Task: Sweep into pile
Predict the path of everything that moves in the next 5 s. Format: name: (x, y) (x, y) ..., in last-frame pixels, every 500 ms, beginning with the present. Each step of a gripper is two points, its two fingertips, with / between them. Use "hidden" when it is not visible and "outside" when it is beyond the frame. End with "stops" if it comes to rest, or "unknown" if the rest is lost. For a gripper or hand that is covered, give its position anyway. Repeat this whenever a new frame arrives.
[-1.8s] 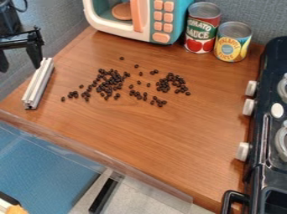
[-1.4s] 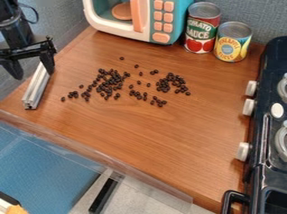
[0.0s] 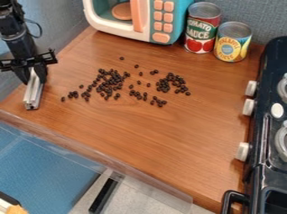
silver aluminum bar: (36, 84) (35, 88) (35, 92) (52, 91) (82, 88) (103, 88) (124, 88) (145, 87) (132, 68) (89, 59) (74, 91)
dark coffee beans: (128, 86) (128, 86) (128, 86) (130, 86) (132, 85) (141, 85) (151, 84) (160, 84) (163, 83) stops
black robot gripper: (27, 84)/(43, 83) (27, 89)/(43, 86) (27, 93)/(43, 90) (45, 93)/(61, 90) (74, 91)/(90, 87) (95, 91)/(111, 87) (116, 90)/(132, 86) (138, 90)/(153, 85) (123, 72)/(141, 68) (81, 64)/(99, 58) (66, 94)/(83, 89)

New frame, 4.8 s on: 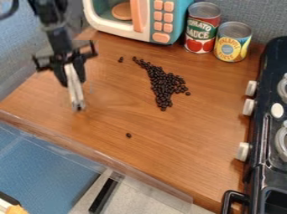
silver aluminum bar: (73, 83) (76, 102) (87, 111) (101, 117) (115, 124) (119, 109) (123, 94) (127, 79) (111, 68) (89, 58) (78, 60)
black robot gripper: (65, 87)/(83, 82) (67, 105)/(84, 99) (78, 114)/(94, 107) (91, 120)/(106, 111) (104, 126)/(119, 116) (108, 112)/(122, 102) (112, 97)/(124, 87) (116, 82)/(127, 72) (100, 71)/(114, 65) (80, 60)/(97, 59) (70, 60)/(86, 63)

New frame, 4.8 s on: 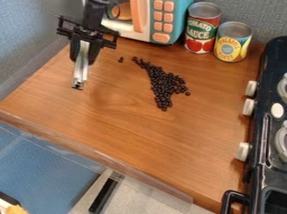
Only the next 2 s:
silver aluminum bar: (82, 61) (71, 59) (65, 68) stops
black robot gripper: (74, 61)/(91, 64) (64, 57)/(80, 61) (59, 62)/(73, 65) stops

